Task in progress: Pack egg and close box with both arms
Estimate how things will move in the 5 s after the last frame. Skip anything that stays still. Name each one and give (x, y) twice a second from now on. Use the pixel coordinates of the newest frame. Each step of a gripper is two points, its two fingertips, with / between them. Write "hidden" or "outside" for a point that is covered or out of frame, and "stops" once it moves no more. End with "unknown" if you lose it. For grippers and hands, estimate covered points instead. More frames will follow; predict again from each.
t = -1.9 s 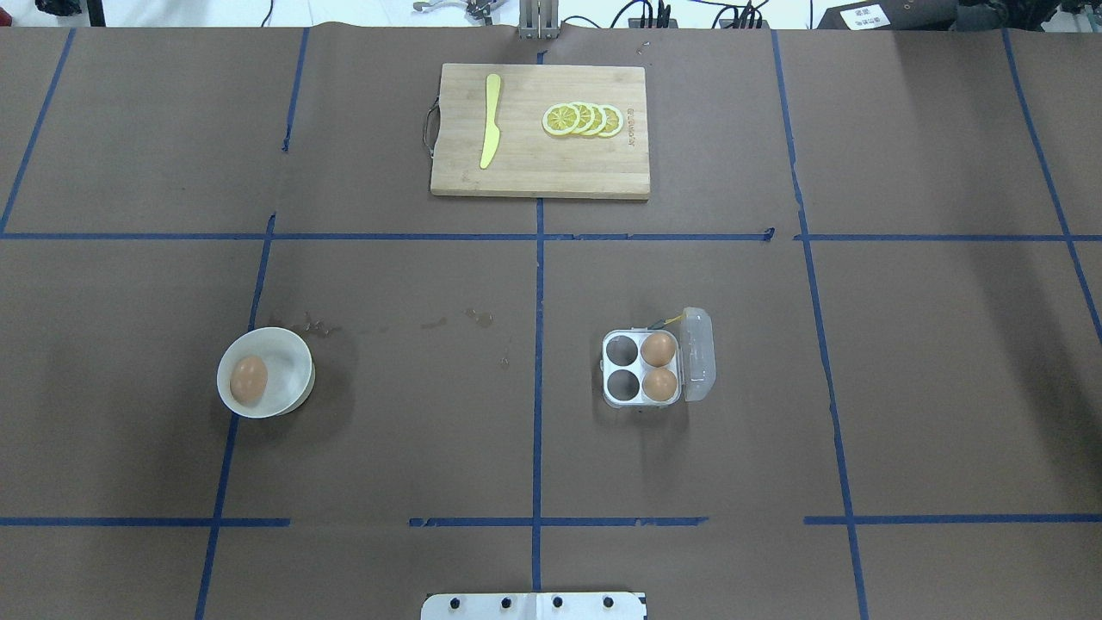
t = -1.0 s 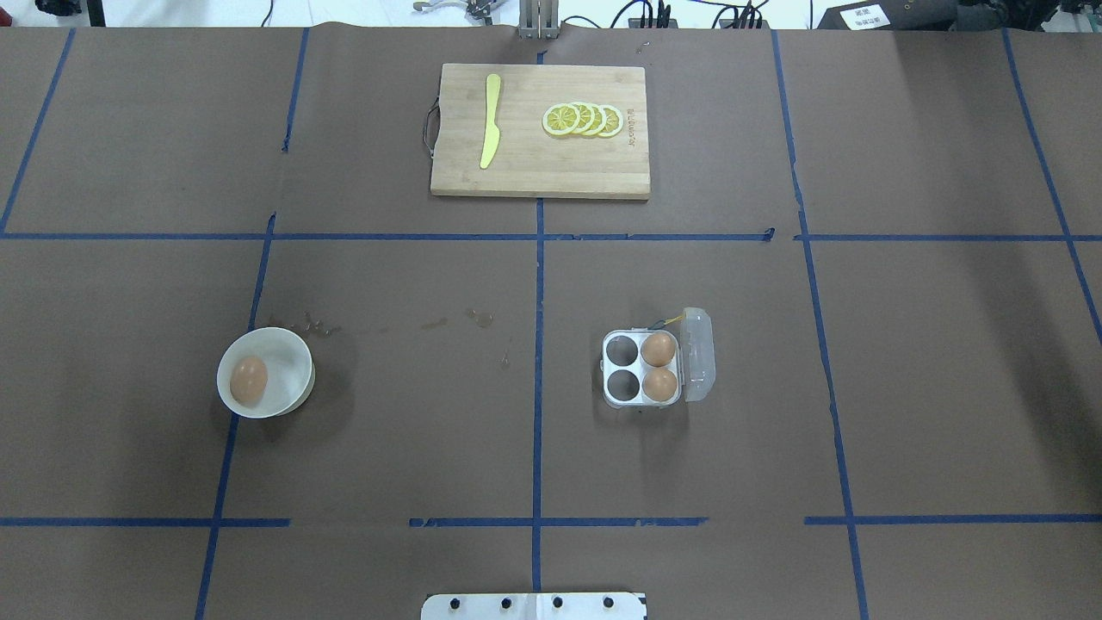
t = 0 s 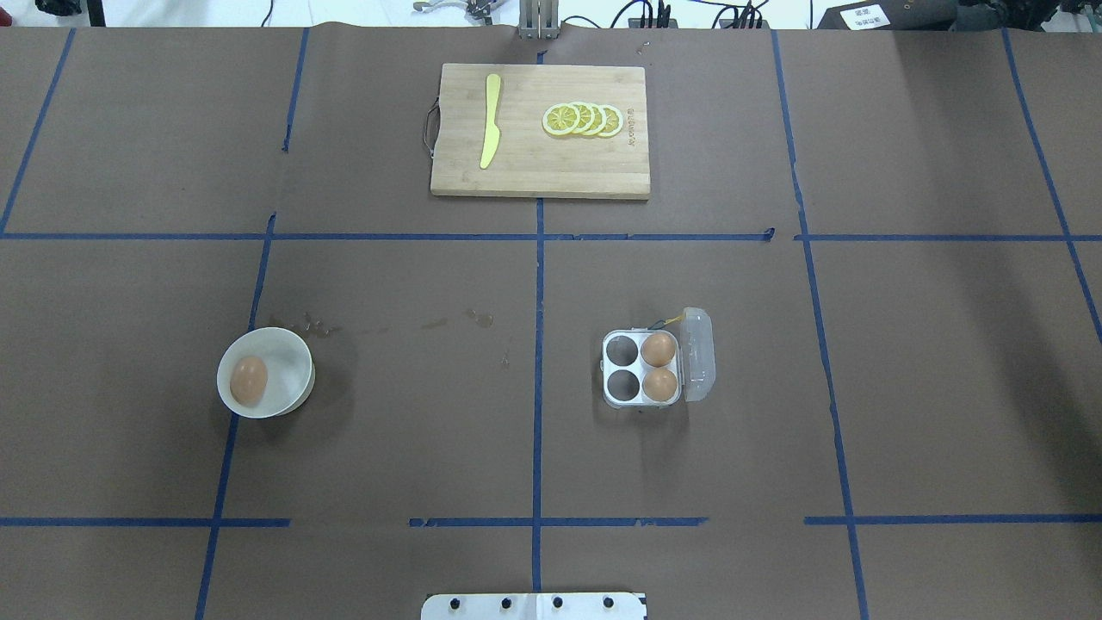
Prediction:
robot's left gripper: outside outside/(11, 214) (110, 257)/(177, 269) (194, 331)/(264, 334) (207, 359)/(277, 363) (216, 372)/(278, 376) (225, 377)/(280, 381) stops
robot's right gripper: outside (1092, 202)/outside (1074, 207)/outside (1067, 214)/outside (1061, 221)/outside stops

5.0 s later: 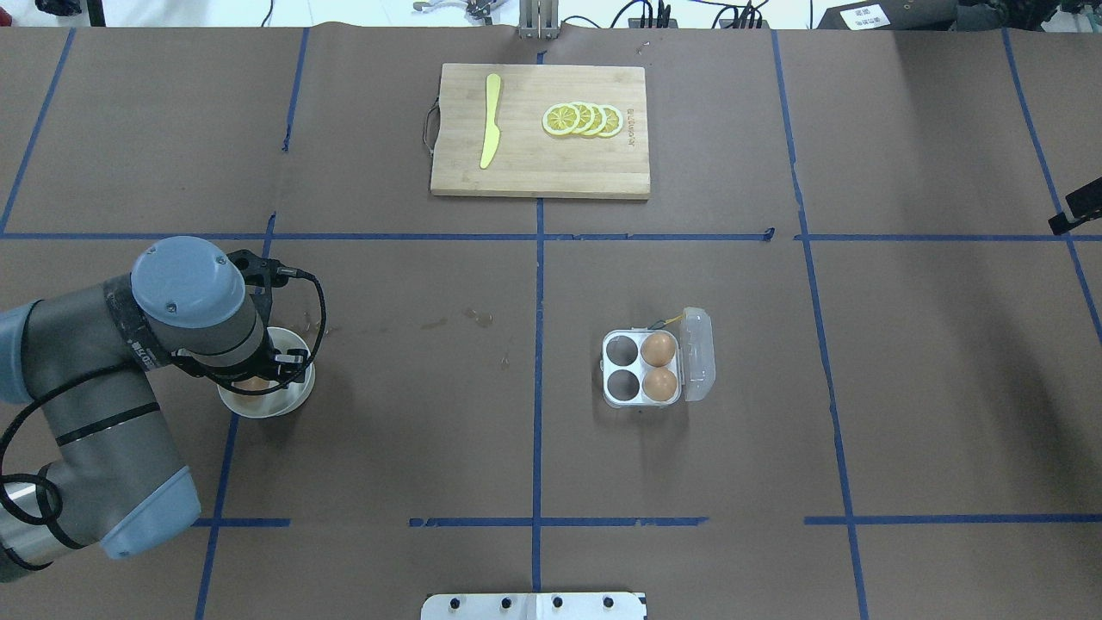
brown egg: (248, 381) (255, 374) (259, 376) (360, 362) (460, 348) (549, 360) (608, 370) (623, 376) stops
robot's left gripper: (232, 378)/(284, 381) (240, 378)/(280, 381) (239, 372)/(276, 374) (301, 344)/(339, 345) (435, 336)/(470, 337) (553, 353)/(588, 356) (595, 360)/(629, 365) (604, 362)/(638, 367) (610, 368)/(643, 373) (597, 365)/(661, 375) (591, 353)/(658, 364)

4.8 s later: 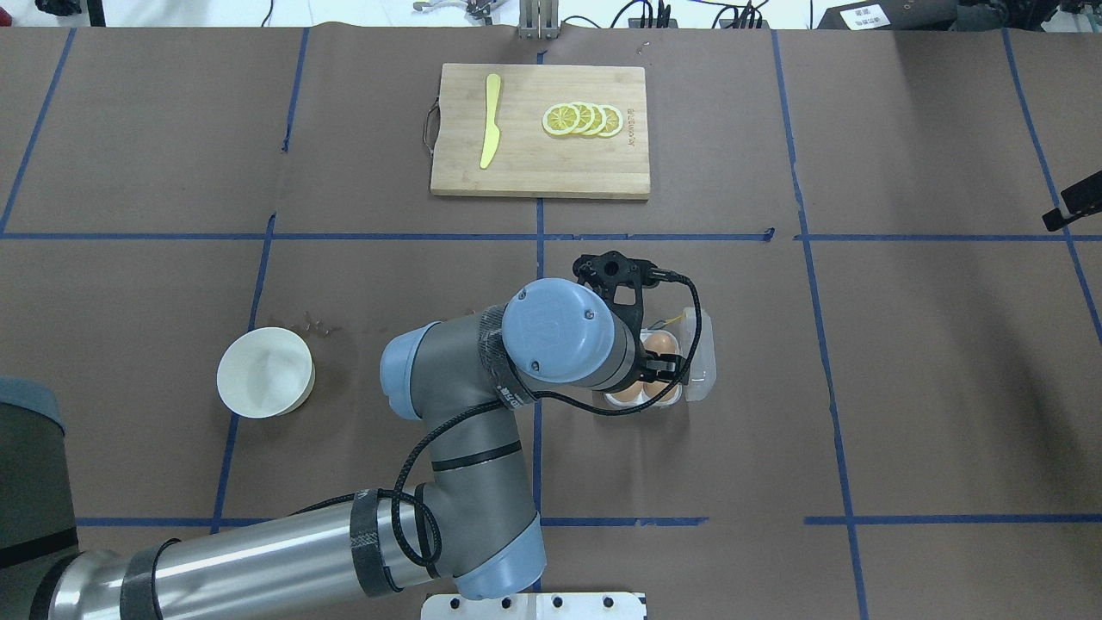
robot's left gripper: (596, 362)/(663, 373) (522, 307)/(590, 322) (342, 194)/(407, 220) (170, 123)/(232, 162) (125, 117)/(186, 161) (116, 119)/(178, 162) (31, 105)/(92, 154) outside outside outside outside
robot's right gripper: (1051, 223)/outside (1020, 228)/(1080, 228) (900, 259)/(943, 266) (801, 307)/(801, 307) (684, 327)/(684, 327) (651, 306)/(651, 306) (792, 240)/(792, 240) (947, 175)/(981, 179) (1085, 152)/outside (1100, 156)/outside (1086, 159)/outside

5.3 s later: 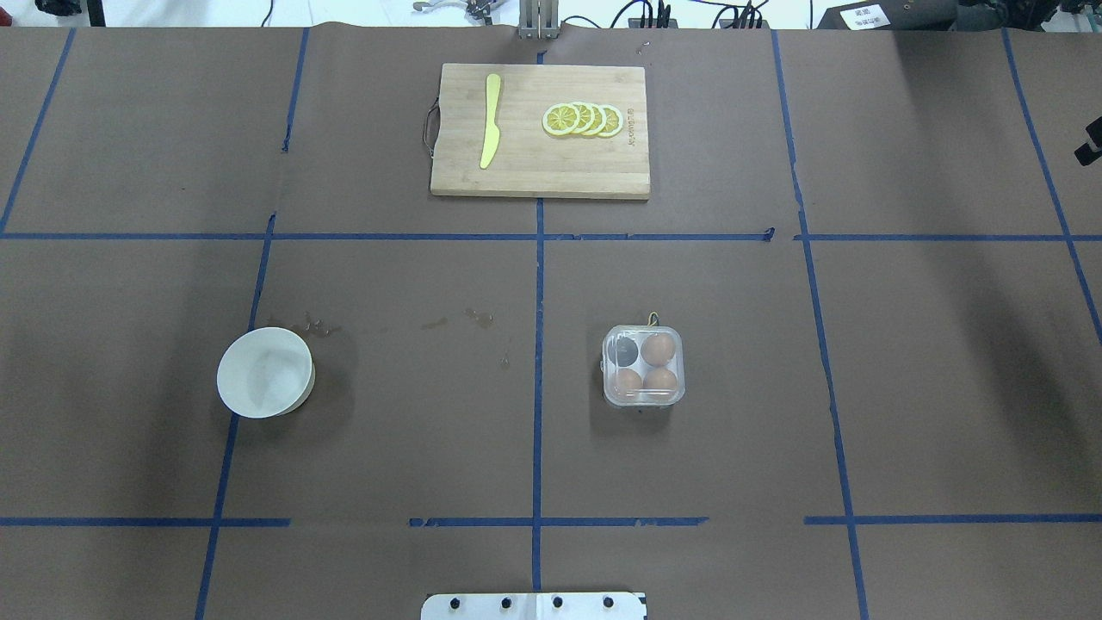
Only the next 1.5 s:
robot's right gripper: (1088, 157)/outside outside outside outside

